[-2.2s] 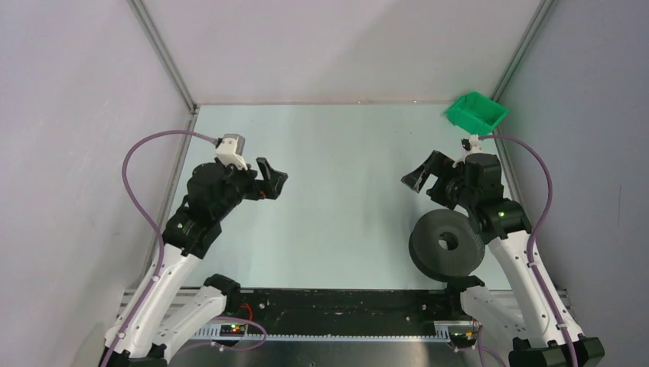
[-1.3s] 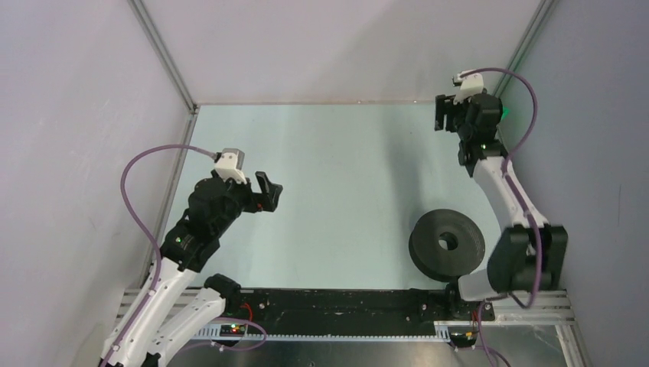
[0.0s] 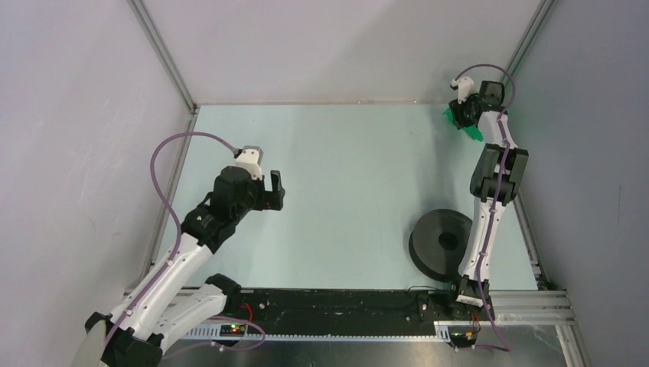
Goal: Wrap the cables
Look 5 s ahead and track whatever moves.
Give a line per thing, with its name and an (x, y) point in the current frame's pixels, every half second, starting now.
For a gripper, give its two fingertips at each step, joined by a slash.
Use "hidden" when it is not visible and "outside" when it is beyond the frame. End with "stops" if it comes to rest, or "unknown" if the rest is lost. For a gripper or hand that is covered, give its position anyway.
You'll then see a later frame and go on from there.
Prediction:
green plastic bin: (474, 117) (446, 128) (392, 133) (435, 125) (446, 128) (445, 135) (442, 136) (442, 135) (444, 134) stops
thin dark cable: hidden hidden hidden hidden hidden hidden hidden hidden hidden (438, 85) (419, 105)
robot's right gripper: (455, 121)/(464, 116) (431, 128)/(432, 127) (381, 144)/(382, 142) (436, 135)/(437, 133) (434, 146)/(435, 142) (432, 137)/(440, 126) (422, 110)/(435, 107) (426, 125)/(436, 127) (449, 115)/(449, 115) (444, 63)/(444, 63) (422, 39)/(422, 39)

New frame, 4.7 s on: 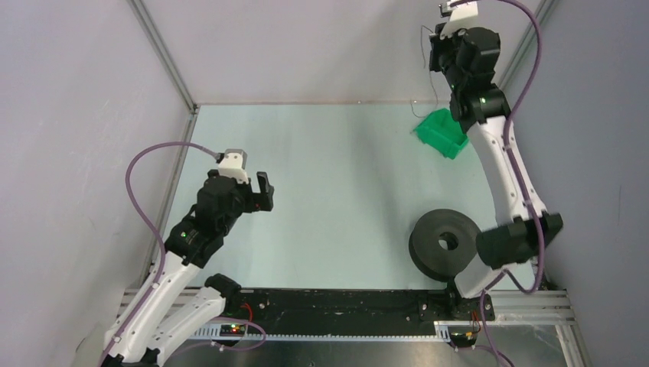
dark grey spool: (446, 244) (446, 244) (446, 244) (446, 244) (449, 244) (447, 243) (410, 229) (341, 195) (305, 203) stops
thin dark cable: (429, 73) (412, 127) (446, 172) (464, 181) (464, 182) (460, 183) (452, 186) (445, 195) (422, 202) (412, 205) (410, 204)
robot's left gripper: (241, 186)/(272, 187) (248, 187)/(278, 190) (308, 189)/(329, 190) (383, 208)/(399, 210) (413, 235)/(425, 235) (426, 235)/(426, 235) (390, 224)/(390, 224) (335, 192)/(335, 192) (309, 197)/(309, 197) (310, 202)/(310, 202) (308, 197)/(314, 201)
robot's right gripper: (436, 40)/(436, 40) (413, 73)/(413, 73) (448, 142)/(448, 142) (475, 152)/(475, 152) (473, 156)/(473, 156) (471, 159)/(471, 159) (465, 161)/(465, 161) (452, 164)/(452, 164) (426, 175)/(426, 175) (415, 179)/(415, 179) (411, 178)/(411, 178)

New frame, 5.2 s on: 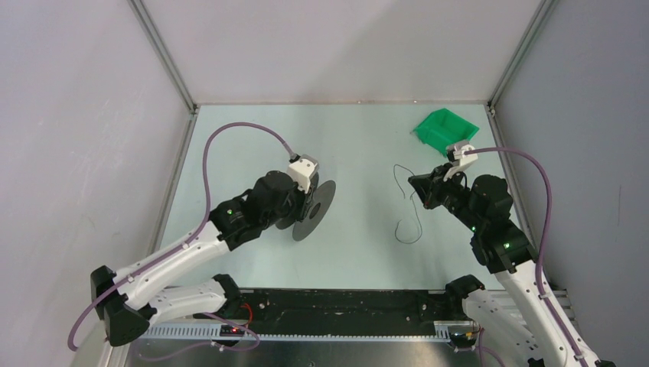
dark grey spool: (306, 206) (308, 204) (311, 200) (314, 204) (317, 210) (318, 225) (319, 230) (321, 229) (323, 228) (327, 227) (331, 226)
thin dark cable: (410, 204) (408, 203) (386, 198) (393, 199) (403, 203) (406, 205) (404, 204) (385, 203) (367, 202) (366, 206) (364, 212)
robot's left gripper: (307, 196)/(314, 201) (303, 193)/(316, 201) (309, 173)/(326, 183) (319, 185)/(322, 188) (318, 211)/(318, 211) (320, 228)/(320, 228) (315, 212)/(322, 233) (319, 173)/(334, 189) (333, 162)/(347, 176) (348, 170)/(355, 178) (346, 180)/(346, 180)
robot's right gripper: (410, 178)/(410, 178) (405, 176)/(405, 176) (386, 170)/(386, 170) (404, 171)/(404, 171) (411, 173)/(411, 173) (411, 173)/(411, 173) (409, 174)/(409, 174) (384, 170)/(384, 170) (372, 173)/(372, 173) (368, 178)/(368, 177) (372, 182)/(372, 181)

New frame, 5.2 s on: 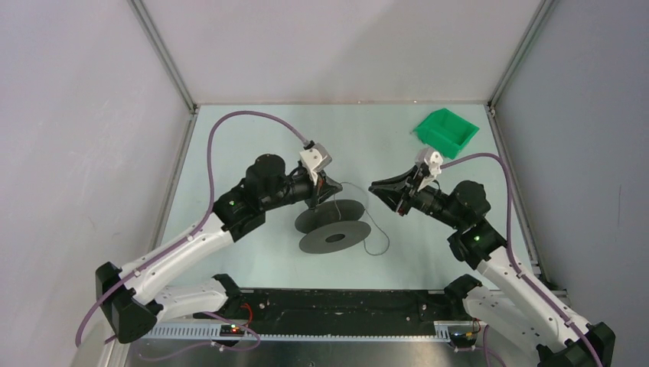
robot's left gripper: (342, 187)/(342, 187) (337, 192)/(337, 192) (332, 191)/(333, 192) (320, 186)/(329, 197) (317, 191)/(328, 207) (318, 196)/(329, 213) (315, 195)/(326, 211) (319, 201)/(327, 214) (321, 206)/(324, 210) (323, 208)/(325, 211) (325, 211)/(325, 211)
robot's right gripper: (370, 186)/(372, 183) (354, 195)/(358, 184) (346, 191)/(346, 191) (338, 196)/(338, 196) (337, 199)/(337, 199) (340, 200)/(340, 200) (340, 204)/(340, 204) (342, 203)/(342, 203) (346, 205)/(346, 205) stops

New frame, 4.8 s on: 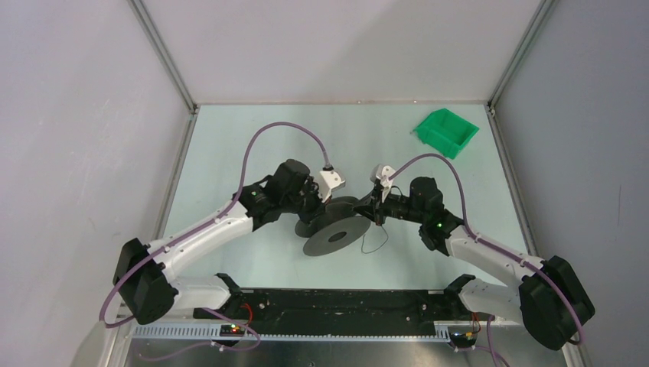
dark grey spool: (333, 226) (322, 223) (299, 204) (292, 197) (294, 197) (290, 192) (268, 169) (264, 153) (257, 154) (286, 183) (309, 207)
thin dark cable: (366, 222) (365, 222) (344, 212) (338, 210) (339, 210) (337, 209) (332, 200) (329, 204) (307, 222) (315, 201) (317, 181)
robot's left gripper: (325, 211)/(325, 211) (313, 209)/(313, 209) (285, 193)/(285, 193) (277, 189)/(277, 189) (277, 189)/(277, 189) (274, 187)/(274, 187) (249, 169)/(249, 169) (244, 156)/(244, 156) (237, 155)/(237, 155) (277, 173)/(277, 173) (299, 194)/(299, 194)
robot's right gripper: (349, 207)/(349, 207) (355, 204)/(360, 193) (374, 200)/(384, 197) (362, 217)/(373, 219) (348, 225)/(356, 228) (348, 224)/(348, 224) (353, 219)/(353, 219) (355, 238)/(355, 238) (324, 263)/(324, 263) (302, 230)/(302, 230) (322, 176)/(322, 176)

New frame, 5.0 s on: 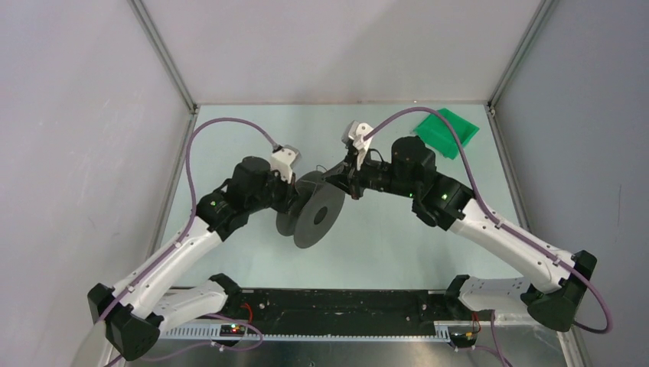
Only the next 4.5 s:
dark grey spool: (310, 209) (310, 227) (316, 231) (325, 204) (330, 178) (326, 169) (324, 167) (322, 165) (320, 165) (306, 155)
thin dark cable: (316, 179) (334, 194) (341, 207) hidden hidden hidden hidden (335, 212) (331, 211) hidden
robot's left gripper: (300, 195)/(300, 195) (304, 216)/(304, 216) (309, 213)/(309, 213) (309, 188)/(309, 188) (308, 163)/(308, 163) (300, 153)/(300, 153) (300, 150)/(300, 150) (298, 147)/(298, 147) (296, 148)/(296, 148) (284, 151)/(284, 151)
robot's right gripper: (322, 176)/(322, 176) (350, 191)/(350, 191) (370, 206)/(370, 206) (370, 207)/(370, 207) (356, 201)/(356, 201) (344, 204)/(344, 204) (340, 205)/(340, 205) (336, 203)/(336, 203) (332, 203)/(332, 203) (311, 183)/(311, 183)

